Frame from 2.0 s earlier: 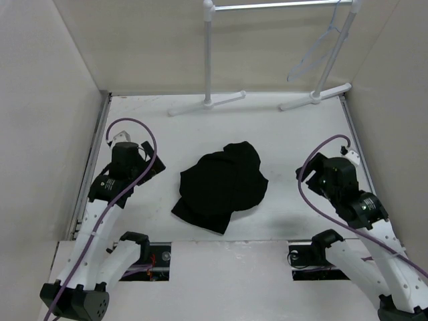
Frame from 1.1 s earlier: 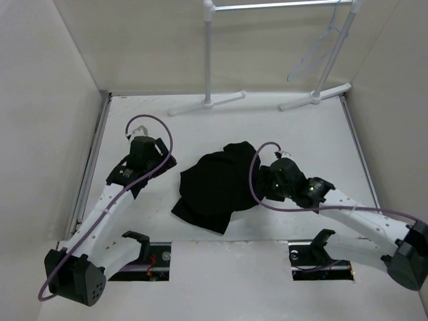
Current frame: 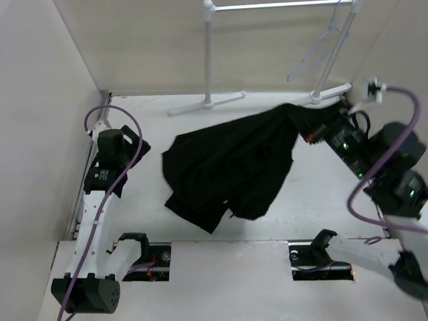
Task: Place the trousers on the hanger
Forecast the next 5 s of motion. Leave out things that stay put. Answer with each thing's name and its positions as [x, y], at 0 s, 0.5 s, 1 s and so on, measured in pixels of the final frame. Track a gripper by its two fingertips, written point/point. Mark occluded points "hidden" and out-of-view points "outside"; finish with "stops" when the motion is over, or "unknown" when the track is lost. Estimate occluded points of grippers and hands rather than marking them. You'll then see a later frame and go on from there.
black trousers: [235, 162] [251, 189] [251, 189] [251, 189] [252, 188] [249, 169] [240, 176] [238, 155] [234, 153] stops
robot's left gripper: [131, 157]/[146, 143] [153, 185]/[170, 177] [161, 209]/[177, 203] [169, 206]/[179, 201] [167, 192]/[169, 191] [80, 128]/[81, 126] [78, 127]/[79, 125] [105, 121]/[118, 109] [185, 192]/[200, 189] [203, 192]/[204, 192] [173, 177]/[178, 174]
robot's right gripper: [284, 106]/[284, 106] [311, 157]/[316, 162] [289, 175]/[301, 182] [289, 182]/[301, 190] [289, 176]/[289, 176] [358, 134]/[358, 134] [337, 117]/[337, 117] [329, 102]/[336, 118] [306, 146]/[311, 153] [317, 164]/[325, 177] [311, 163]/[312, 164]

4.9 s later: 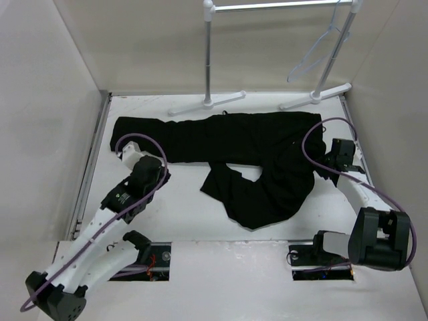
black trousers: [234, 153] [234, 153] [234, 152] [224, 153] [217, 162] [219, 162] [213, 147] [215, 163] [214, 168] stops
robot's left gripper: [166, 172]/[168, 170] [197, 196]/[206, 193] [199, 183]/[201, 182] [112, 181]/[113, 180] [107, 200]/[108, 198] [114, 181]/[115, 180] [88, 143]/[89, 141] [86, 156]/[87, 155] [81, 174]/[92, 162] [121, 160]/[134, 150] [121, 158]/[132, 147]
robot's right gripper: [313, 165]/[314, 166] [311, 159]/[312, 160] [312, 160]/[313, 160] [320, 159]/[320, 159] [308, 174]/[315, 183] [308, 166]/[310, 169] [328, 136]/[328, 136] [316, 193]/[316, 194] [319, 158]/[331, 173] [319, 156]/[324, 163] [316, 139]/[322, 148]

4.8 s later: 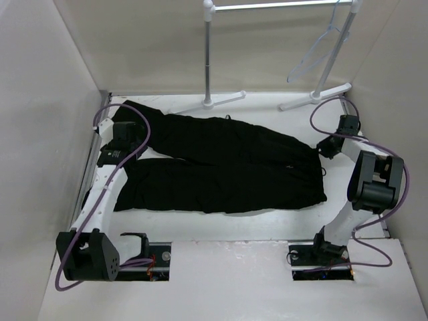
black trousers: [213, 167] [213, 167] [213, 167] [218, 163] [225, 158] [225, 158] [225, 158] [223, 159] [222, 159] [216, 157] [210, 154]
robot's left gripper: [126, 158]/[138, 148] [118, 158]/[127, 147] [121, 149]/[129, 138] [121, 147]/[128, 136] [117, 148]/[124, 137] [120, 145]/[125, 137] [116, 141]/[117, 139] [102, 156]/[107, 143] [124, 193]/[133, 181] [108, 165]/[109, 164] [98, 169]/[106, 156]
robot's right gripper: [318, 149]/[320, 152] [316, 142]/[316, 142] [323, 125]/[329, 136] [316, 152]/[316, 152] [326, 120]/[328, 123] [317, 128]/[323, 137] [310, 152]/[316, 161] [296, 152]/[302, 159] [280, 170]/[281, 171] [275, 177]/[282, 183] [302, 176]/[302, 177]

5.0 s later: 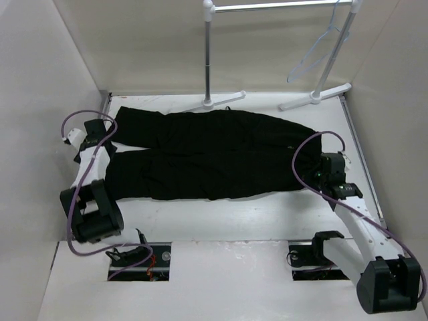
black trousers: [210, 154] [210, 154] [210, 155] [209, 155] [211, 154] [210, 148] [217, 137] [221, 134] [223, 134] [222, 133] [219, 158]
robot's left gripper: [98, 169]/[106, 156] [108, 209]/[114, 195] [106, 209]/[111, 195] [108, 211]/[110, 201] [99, 194]/[100, 193] [83, 158]/[84, 157] [95, 107]/[96, 106] [106, 104]/[112, 96] [130, 111]/[138, 102] [123, 133]/[129, 124] [107, 167]/[112, 156]
robot's right gripper: [302, 176]/[302, 177] [310, 179]/[316, 189] [310, 179]/[310, 179] [311, 178]/[311, 178] [313, 179]/[313, 179] [320, 175]/[320, 175] [319, 127]/[319, 127] [312, 107]/[319, 119] [316, 139]/[323, 151] [321, 144]/[321, 144] [330, 167]/[330, 167]

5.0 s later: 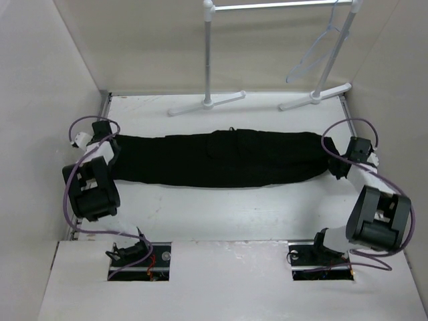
black trousers: [219, 159] [220, 162] [220, 162] [244, 159] [254, 159] [205, 164] [194, 165] [194, 165] [194, 165] [192, 163] [169, 161]
robot's left gripper: [107, 167]/[112, 156] [135, 150]/[144, 139] [148, 157]/[158, 147] [158, 151]/[170, 142] [154, 141]/[167, 130] [118, 153]/[128, 138] [131, 153]/[142, 141] [138, 183]/[145, 175] [140, 175]/[145, 169] [149, 145]/[150, 144] [100, 148]/[101, 147]
robot's right gripper: [330, 167]/[330, 167] [330, 163]/[337, 182] [327, 157]/[330, 171] [356, 134]/[356, 136] [299, 112]/[301, 113] [172, 136]/[182, 138] [209, 132]/[216, 134] [249, 173]/[257, 175] [249, 174]/[257, 176] [253, 168]/[266, 173] [248, 170]/[264, 176]

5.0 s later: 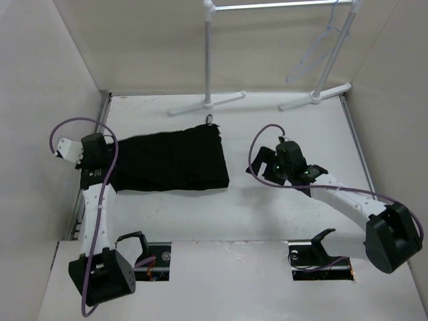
black trousers: [169, 161] [169, 163] [178, 167] [185, 170] [189, 174] [191, 177] stops
robot's left gripper: [98, 156]/[99, 154] [87, 183]/[92, 169] [110, 167]/[119, 154] [132, 173]/[141, 162] [129, 182]/[137, 171] [137, 158]/[149, 146] [145, 179]/[156, 168] [136, 182]/[146, 169] [148, 166]/[158, 156] [174, 164]/[181, 159] [175, 165]/[182, 161]
robot's right gripper: [247, 170]/[263, 177] [221, 165]/[235, 171] [220, 171]/[220, 171] [230, 173]/[242, 180] [244, 186]/[244, 186] [257, 179]/[259, 181] [222, 146]/[222, 147] [229, 141]/[231, 143] [252, 111]/[253, 111] [307, 45]/[318, 56] [299, 58]/[304, 63]

